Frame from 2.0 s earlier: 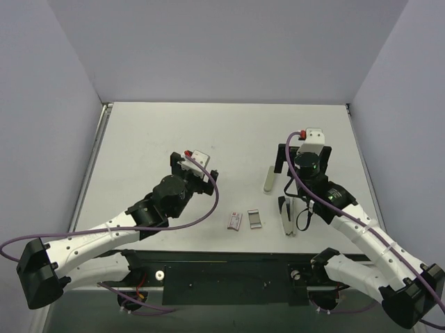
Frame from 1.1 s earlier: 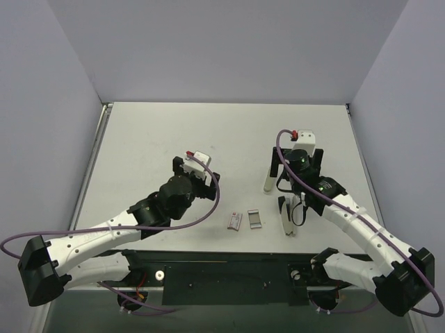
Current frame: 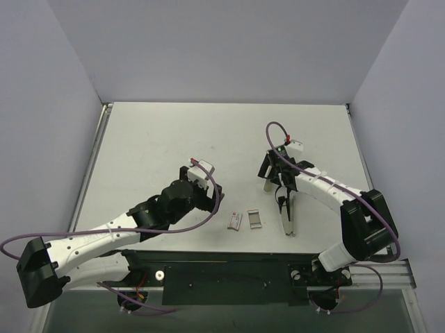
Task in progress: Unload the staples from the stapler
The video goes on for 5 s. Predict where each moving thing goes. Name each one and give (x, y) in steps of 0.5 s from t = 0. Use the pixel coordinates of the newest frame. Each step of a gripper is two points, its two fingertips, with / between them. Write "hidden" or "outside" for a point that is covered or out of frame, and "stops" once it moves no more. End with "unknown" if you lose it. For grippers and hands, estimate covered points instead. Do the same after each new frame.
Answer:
small beige stapler: (270, 179) (270, 179) (270, 179) (268, 178) (245, 176) (226, 181) (219, 185) stops
robot's left gripper: (202, 181)/(223, 194) (201, 182)/(222, 194) (199, 183)/(220, 196) (194, 182)/(216, 193) (187, 182)/(209, 191) (180, 187)/(202, 195) (175, 190)/(197, 196) (173, 191)/(196, 196) (176, 192)/(199, 198) (190, 188)/(212, 195) (206, 170)/(227, 177)
robot's right gripper: (265, 174)/(286, 182) (262, 171)/(280, 178) (264, 174)/(276, 178) (266, 175)/(273, 178) (242, 173)/(249, 175) (221, 179)/(228, 180) (217, 179)/(224, 180) (215, 180)/(224, 182) (214, 173)/(230, 176) (251, 164)/(268, 168) (267, 180)/(284, 182)

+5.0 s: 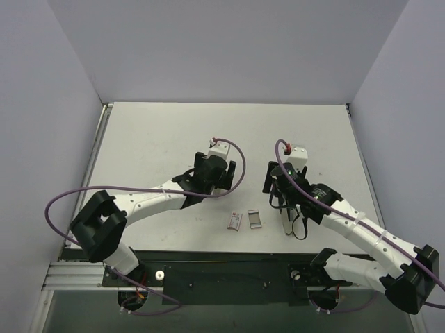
small beige stapler: (218, 186) (218, 186) (218, 186) (218, 186) (218, 186) (220, 189) (226, 198) (231, 206) (234, 222) (234, 230) (232, 230)
robot's left gripper: (206, 170)/(227, 176) (213, 170)/(231, 175) (214, 170)/(229, 174) (213, 170)/(226, 173) (214, 171)/(225, 174) (216, 173)/(223, 175) (221, 178)/(228, 181) (239, 195)/(243, 199) (245, 211)/(246, 216) (247, 220)/(246, 227) (245, 220)/(244, 227)
robot's right gripper: (267, 181)/(285, 183) (270, 186)/(287, 188) (269, 188)/(287, 189) (267, 190)/(284, 191) (266, 191)/(283, 191) (265, 192)/(282, 192) (265, 192)/(281, 191) (260, 202)/(273, 196) (253, 220)/(262, 209) (247, 225)/(252, 216) (245, 230)/(248, 222)

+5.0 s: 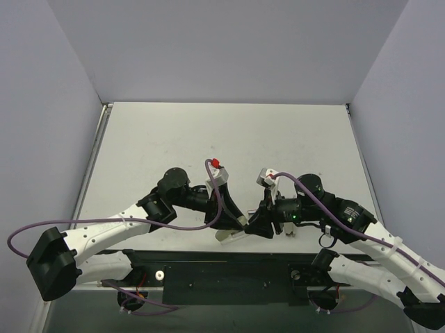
small beige stapler: (232, 230) (230, 232) (229, 234) (228, 236) (228, 234) (228, 225) (226, 209) (222, 193) (218, 181) (215, 177) (211, 176)
robot's left gripper: (245, 220)/(244, 227) (245, 223)/(243, 230) (243, 224)/(242, 231) (243, 225)/(242, 232) (241, 217)/(240, 225) (240, 209)/(241, 217) (234, 192)/(238, 198) (223, 172)/(229, 177) (218, 163)/(224, 166) (214, 160)/(221, 163) (212, 161)/(219, 162)
robot's right gripper: (245, 230)/(248, 222) (243, 231)/(244, 229) (242, 234)/(242, 231) (242, 236)/(242, 232) (243, 248)/(244, 245) (247, 227)/(249, 224) (248, 209)/(255, 201) (250, 181)/(251, 180) (235, 169)/(237, 169) (223, 170)/(225, 170) (216, 177)/(218, 177)

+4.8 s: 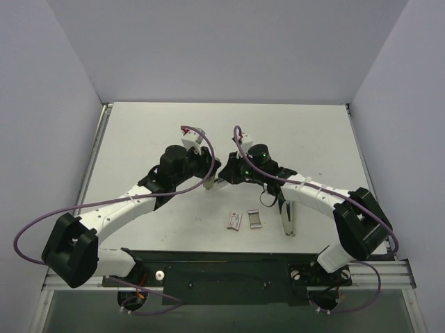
small beige stapler: (213, 176) (208, 176) (203, 178) (197, 180) (195, 179) (195, 177) (195, 176) (191, 177) (190, 181) stops
robot's left gripper: (213, 160)/(220, 162) (209, 157)/(215, 158) (203, 157)/(210, 157) (199, 156)/(205, 156) (195, 154)/(202, 155) (196, 152)/(203, 152) (197, 150)/(203, 150) (192, 149)/(197, 150) (188, 155)/(193, 154) (190, 158)/(195, 157) (192, 164)/(197, 163)
robot's right gripper: (218, 175)/(220, 175) (211, 179)/(213, 178) (203, 181)/(204, 181) (198, 183)/(199, 182) (194, 182)/(195, 182) (195, 181)/(196, 180) (206, 183)/(207, 183) (210, 209)/(211, 208) (205, 223)/(206, 221) (199, 217)/(200, 215) (203, 207)/(204, 205)

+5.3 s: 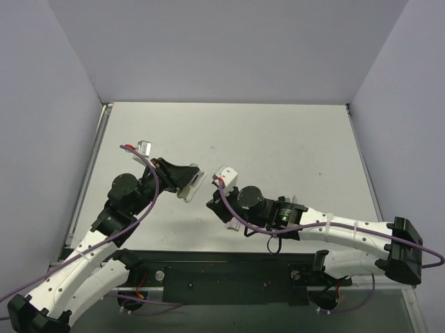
small beige stapler: (191, 184) (197, 196) (200, 205) (198, 209) (200, 215) (205, 214) (209, 198) (205, 175) (196, 148) (192, 134) (192, 134)
robot's left gripper: (193, 167)/(197, 167) (204, 181)/(207, 184) (208, 189)/(209, 195) (209, 195)/(209, 202) (216, 204)/(215, 213) (222, 209)/(222, 219) (221, 194)/(225, 202) (212, 159)/(220, 163) (194, 134)/(201, 135) (188, 128)/(195, 128) (188, 123)/(195, 123)
robot's right gripper: (207, 204)/(208, 202) (222, 207)/(223, 206) (221, 220)/(221, 219) (210, 216)/(211, 214) (211, 224)/(211, 222) (219, 230)/(219, 228) (231, 211)/(232, 209) (255, 196)/(257, 195) (263, 200)/(265, 199) (259, 202)/(261, 202) (259, 202)/(261, 201)

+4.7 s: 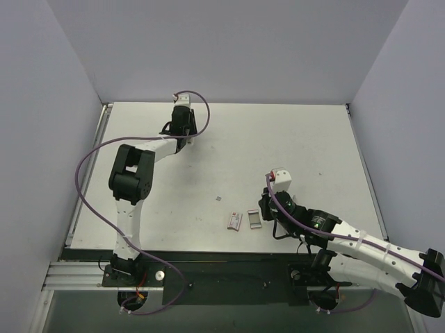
large grey and black stapler: hidden hidden (286, 216) (286, 216) (286, 216) (286, 216) (286, 215) (285, 214) (289, 212) (277, 210) (266, 208)
robot's left gripper: (186, 126)/(193, 125) (185, 126)/(197, 125) (180, 128)/(196, 126) (184, 138)/(201, 135) (202, 174)/(219, 176) (207, 187)/(222, 190) (207, 191)/(222, 194) (210, 192)/(224, 195) (213, 195)/(227, 199) (223, 196)/(235, 201) (234, 194)/(243, 199)
robot's right gripper: (259, 202)/(261, 202) (258, 201)/(262, 201) (260, 196)/(275, 194) (282, 191)/(300, 194) (289, 197)/(304, 202) (287, 203)/(299, 207) (291, 205)/(297, 207) (292, 206)/(294, 207) (295, 205)/(298, 205) (283, 199)/(286, 200) (271, 198)/(273, 198)

